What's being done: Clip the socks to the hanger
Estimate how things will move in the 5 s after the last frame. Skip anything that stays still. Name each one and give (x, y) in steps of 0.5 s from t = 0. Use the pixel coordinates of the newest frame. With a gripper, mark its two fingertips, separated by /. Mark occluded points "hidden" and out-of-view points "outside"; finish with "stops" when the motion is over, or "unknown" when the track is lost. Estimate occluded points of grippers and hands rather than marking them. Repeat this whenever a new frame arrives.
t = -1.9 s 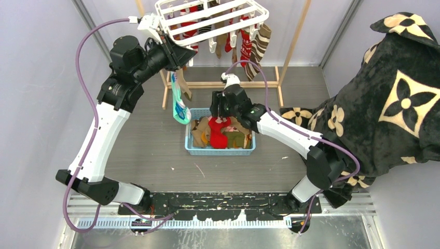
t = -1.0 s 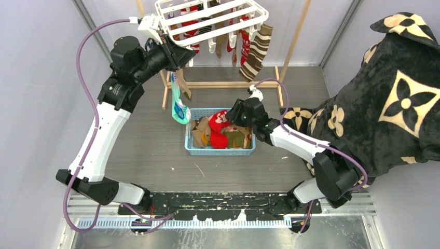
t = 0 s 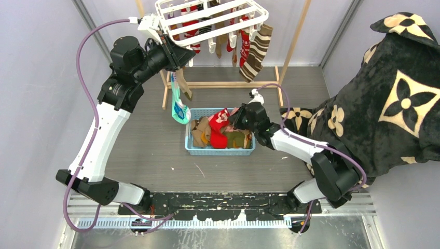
red Christmas sock: (219, 129) (215, 110) (210, 97) (205, 94) (201, 86) (198, 81) (198, 82) (211, 82) (212, 85) (206, 88) (200, 89)
robot's right gripper: (230, 118)/(230, 118) (224, 91)/(225, 91) (216, 86)/(216, 86) (208, 72)/(208, 72) (205, 71)/(205, 71) (200, 66)/(200, 66) (195, 71)/(195, 71) (216, 71)/(216, 71) (208, 74)/(208, 74) (207, 75)/(207, 75) (201, 76)/(201, 76)

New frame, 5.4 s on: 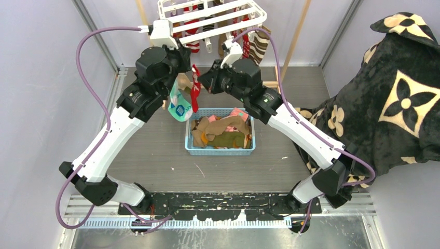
red Christmas sock: (195, 88) (215, 112) (213, 122) (205, 139) (203, 142) stops
robot's left gripper: (184, 49)/(188, 49) (178, 52)/(196, 51) (150, 43)/(162, 40) (162, 49)/(171, 47) (163, 49)/(171, 48) (164, 53)/(174, 51) (164, 56)/(173, 54) (180, 61)/(191, 61) (197, 46)/(210, 47) (192, 45)/(204, 46) (196, 46)/(205, 46)
robot's right gripper: (200, 77)/(200, 77) (218, 105)/(218, 104) (217, 103)/(218, 103) (210, 103)/(225, 97) (204, 71)/(220, 65) (203, 51)/(217, 47) (207, 46)/(211, 45) (199, 52)/(203, 50) (194, 58)/(198, 57) stops

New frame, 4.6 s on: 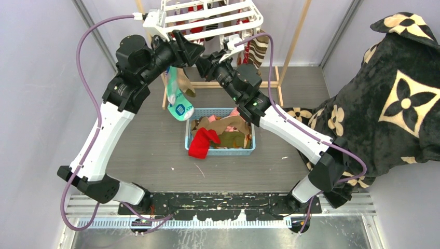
red Christmas sock: (203, 142) (203, 142) (203, 142) (203, 142) (203, 142) (202, 142) (200, 141) (199, 141) (207, 130) (208, 117) (201, 88)
robot's right gripper: (193, 57)/(197, 56) (192, 59)/(196, 57) (192, 59)/(195, 57) (206, 82)/(221, 73) (204, 154)/(209, 137) (205, 164)/(202, 148) (200, 153)/(197, 146) (196, 150)/(195, 149) (207, 126)/(208, 125) (207, 106)/(208, 105) (201, 79)/(202, 79)

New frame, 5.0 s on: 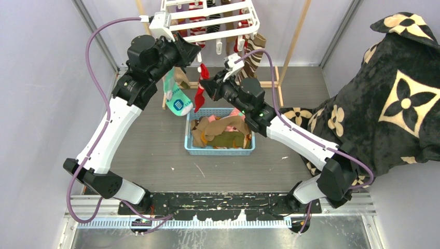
red Christmas sock: (201, 88) (199, 83) (197, 85) (190, 88) (192, 87) (193, 87) (193, 87) (189, 88) (187, 89) (189, 84) (208, 63)
robot's left gripper: (196, 47)/(199, 47) (195, 46)/(198, 46) (195, 46)/(198, 46) (194, 46)/(197, 46) (194, 46)/(197, 46) (194, 46)/(197, 46) (194, 45)/(196, 45) (194, 46)/(196, 46) (193, 47)/(196, 47) (187, 48)/(201, 47) (185, 47)/(198, 46)
robot's right gripper: (201, 80)/(202, 80) (199, 71)/(200, 71) (196, 73)/(197, 72) (189, 75)/(190, 74) (191, 73)/(192, 73) (192, 73)/(193, 72) (192, 71)/(193, 71) (189, 69)/(190, 68) (187, 68)/(188, 67) (187, 66)/(188, 66) (198, 75)/(212, 72)

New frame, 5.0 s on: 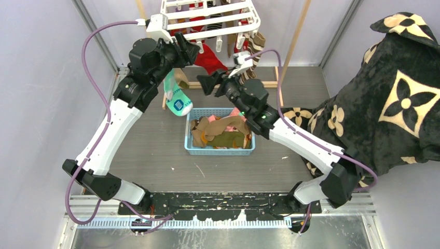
red Christmas sock: (210, 61) (197, 77) (207, 68) (202, 73) (196, 75) (191, 75) (193, 75) (197, 75) (189, 76) stops
robot's left gripper: (185, 47)/(198, 46) (184, 47)/(197, 46) (180, 46)/(192, 45) (177, 48)/(189, 47) (193, 54)/(203, 54) (201, 44)/(211, 44) (203, 45)/(214, 46) (204, 45)/(214, 47) (208, 43)/(210, 43) stops
robot's right gripper: (199, 75)/(212, 72) (218, 53)/(230, 51) (215, 48)/(223, 46) (221, 41)/(225, 40) (209, 48)/(213, 46) (204, 50)/(207, 49) (201, 51)/(204, 49) (199, 54)/(203, 52) (199, 55)/(203, 52) (208, 71)/(219, 64) (208, 130)/(215, 118)

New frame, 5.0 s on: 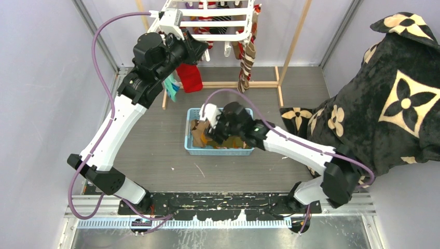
robot's right gripper: (209, 135)/(214, 122) (212, 142)/(210, 129) (207, 131)/(207, 131) (205, 110)/(205, 110) (211, 110)/(211, 110) (223, 116)/(228, 115) (224, 118)/(234, 118) (234, 127)/(242, 129) (235, 130)/(242, 132) (235, 129)/(240, 130) (236, 121)/(236, 121)

